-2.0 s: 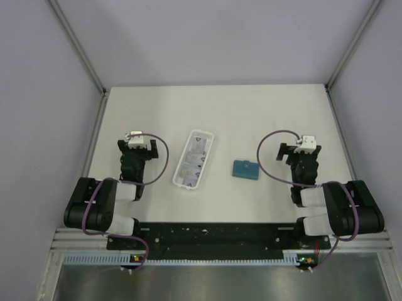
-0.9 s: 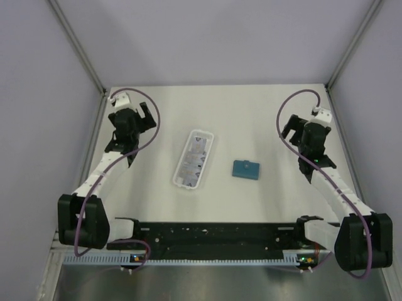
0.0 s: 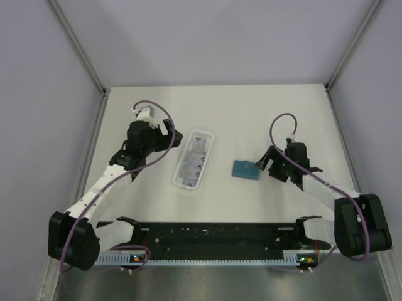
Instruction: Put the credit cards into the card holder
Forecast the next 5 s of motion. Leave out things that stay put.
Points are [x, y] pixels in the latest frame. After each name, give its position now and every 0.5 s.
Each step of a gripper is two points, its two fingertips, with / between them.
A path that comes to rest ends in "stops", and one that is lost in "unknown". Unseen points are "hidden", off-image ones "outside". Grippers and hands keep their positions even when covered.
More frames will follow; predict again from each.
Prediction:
blue card holder: [246, 169] [246, 169] [244, 170] [243, 167] [250, 150] [251, 142] [253, 136] [254, 139] [242, 140] [231, 155] [232, 170]
robot's left gripper: [162, 140]/[181, 135] [145, 147]/[161, 138] [152, 150]/[169, 144] [163, 149]/[181, 144] [183, 139]/[196, 139] [217, 150]/[226, 152] [237, 151]/[246, 153] [247, 138]/[253, 139] [239, 141]/[240, 141] [227, 159]/[227, 160] [227, 169]/[228, 170]
robot's right gripper: [255, 165]/[269, 173] [252, 165]/[264, 172] [253, 169]/[257, 171] [253, 171]/[253, 171] [265, 149]/[265, 149] [268, 141]/[268, 141] [270, 139]/[270, 139] [270, 142]/[270, 142] [275, 140]/[277, 142] [252, 158]/[257, 152] [245, 171]/[247, 160]

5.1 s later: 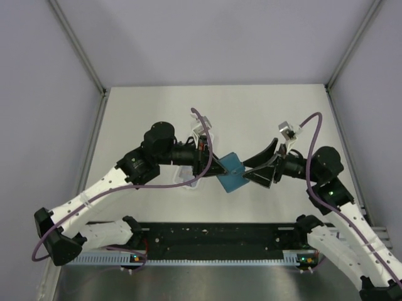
blue card holder: [232, 172] [230, 169] [228, 159] [227, 158] [221, 159] [215, 160] [213, 160] [212, 159] [213, 159] [237, 174] [245, 171]
robot's left gripper: [228, 169]/[228, 171] [226, 165]/[228, 170] [222, 158]/[227, 165] [225, 158]/[225, 159] [211, 154]/[211, 155] [205, 160]/[206, 160] [209, 162]/[210, 162] [207, 161]/[208, 161] [209, 160]/[210, 161] [233, 173]/[233, 173] [238, 170]/[244, 172]
robot's right gripper: [241, 173]/[242, 162] [232, 169]/[232, 169] [231, 160]/[231, 160] [232, 158]/[232, 157] [241, 153]/[248, 149] [218, 161]/[234, 157] [214, 157]/[227, 154] [214, 159]/[223, 158] [235, 158]/[243, 159] [248, 154]/[262, 154] [252, 155]/[269, 156]

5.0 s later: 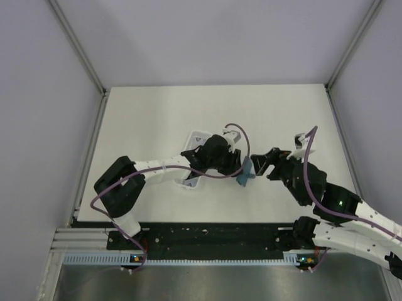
blue card holder: [245, 171] [242, 168] [239, 165] [236, 163] stops
silver credit card: [190, 176] [190, 176] [190, 176] [190, 176] [192, 176] [197, 178] [199, 179] stops
robot's left gripper: [236, 169]/[243, 171] [190, 148]/[202, 148] [169, 161]/[181, 160] [169, 166]/[180, 165] [177, 169]/[183, 169] [182, 181]/[184, 180] [185, 182]/[186, 182] stops
robot's right gripper: [252, 155]/[269, 156] [244, 158]/[261, 158] [217, 162]/[233, 157] [211, 155]/[225, 150] [208, 153]/[221, 149] [203, 147]/[213, 144] [198, 140]/[203, 139] [199, 147]/[205, 146] [197, 147]/[206, 146] [195, 149]/[205, 147] [193, 149]/[205, 147]

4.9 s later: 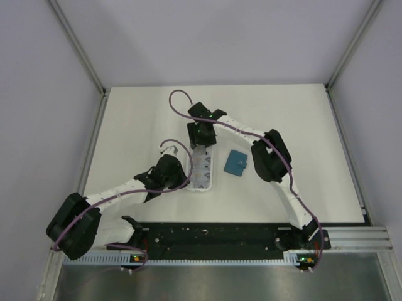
robot's right gripper: [193, 149]/[205, 147] [196, 150]/[203, 148] [196, 149]/[200, 148] [193, 151]/[197, 151] [187, 153]/[192, 152] [193, 146]/[194, 146] [199, 147]/[199, 147] [204, 149]/[204, 149] [205, 151]/[205, 151] [201, 152]/[201, 152] [199, 152]/[199, 152]

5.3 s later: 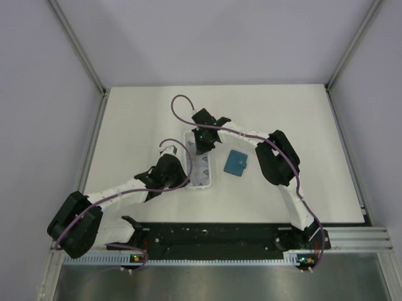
white plastic tray: [198, 160] [198, 160] [200, 160] [200, 161] [200, 161] [200, 161] [200, 161] [200, 161] [199, 161] [196, 161] [186, 152]
silver credit card: [193, 149] [188, 148] [189, 148] [190, 148] [190, 148] [190, 148] [191, 148] [191, 148] [190, 148] [190, 148] [197, 138]
silver credit card: [200, 161] [200, 161] [201, 162] [201, 162] [201, 162] [201, 162] [201, 162] [201, 162] [200, 162] [198, 161] [190, 153]
silver credit card: [200, 176] [200, 176] [201, 177] [201, 177] [201, 177] [201, 177] [201, 177] [201, 177] [200, 177] [197, 177] [187, 169]
robot's left gripper: [187, 181]/[188, 181] [187, 181]/[188, 181] [187, 181]/[188, 181] [187, 181]/[189, 181] [187, 181]/[189, 181] [187, 181]/[189, 181] [187, 181]/[188, 181] [187, 182]/[188, 181] [187, 182]/[188, 181] [184, 182]/[186, 181] [174, 173]/[175, 173]
robot's right gripper: [197, 154]/[197, 154] [192, 156]/[193, 156] [193, 155]/[195, 155] [195, 155]/[196, 155] [193, 155]/[197, 155] [192, 150]/[202, 150] [181, 146]/[196, 146] [182, 150]/[195, 150] [185, 151]/[188, 151] [191, 151]/[191, 151] [200, 141]/[200, 141]

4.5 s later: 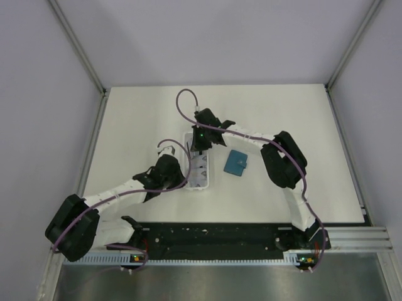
white plastic tray: [196, 161] [185, 152] [182, 149] [180, 149] [179, 148] [177, 148] [176, 147] [174, 147] [173, 146] stops
silver credit card: [190, 148] [197, 137] [204, 138] [210, 141] [216, 145] [223, 148] [229, 152] [235, 156] [241, 159] [247, 163] [253, 166]
silver credit card: [198, 161] [190, 152] [186, 150] [184, 149] [182, 148] [180, 147] [177, 146] [175, 145] [173, 145] [171, 144] [169, 143]
silver credit card: [197, 177] [187, 168] hidden hidden hidden hidden hidden hidden hidden hidden hidden
robot's left gripper: [184, 182]/[185, 181] [173, 173]/[174, 172] [173, 169]/[174, 169] [160, 163]/[166, 160] [143, 162]/[159, 156] [154, 140]/[174, 136] [194, 151]/[204, 151] [203, 156]/[203, 156] stops
robot's right gripper: [191, 151]/[191, 151] [200, 140]/[200, 140] [211, 143]/[211, 143] [225, 143]/[225, 143] [241, 149]/[242, 149] [254, 150]/[254, 150] [254, 156]/[254, 156] [235, 150]/[235, 150] [244, 156]/[244, 156] [251, 156]/[251, 156] [256, 162]/[256, 162]

